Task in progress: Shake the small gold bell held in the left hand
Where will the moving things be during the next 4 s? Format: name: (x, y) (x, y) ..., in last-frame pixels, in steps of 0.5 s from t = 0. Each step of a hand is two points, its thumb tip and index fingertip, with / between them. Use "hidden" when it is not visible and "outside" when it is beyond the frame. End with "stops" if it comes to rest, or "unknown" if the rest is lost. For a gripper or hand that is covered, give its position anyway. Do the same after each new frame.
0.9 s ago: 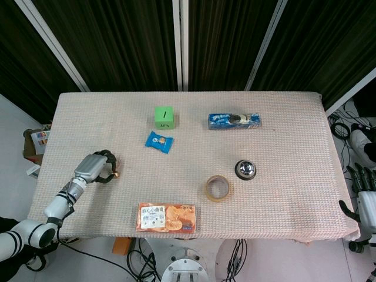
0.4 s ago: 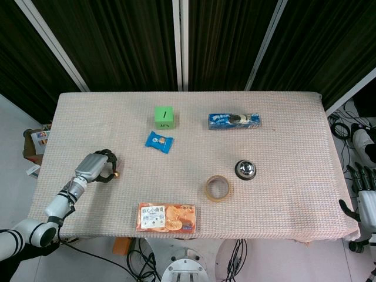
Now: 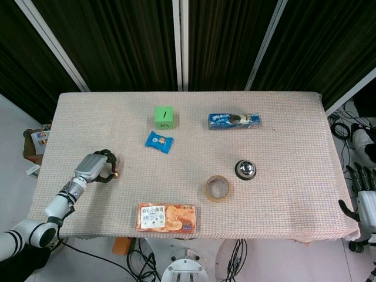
small gold bell: (116, 174) (116, 174) (117, 170) (113, 165) (114, 167) (118, 167) (114, 165) (115, 166) (119, 170)
left robot hand: (114, 175)/(114, 172) (113, 174)/(114, 172) (114, 170)/(115, 167) (111, 166)/(111, 164) (112, 168)/(111, 165) (115, 168)/(115, 166) (111, 165)/(111, 163) (111, 166)/(110, 164) (116, 170)/(116, 168)

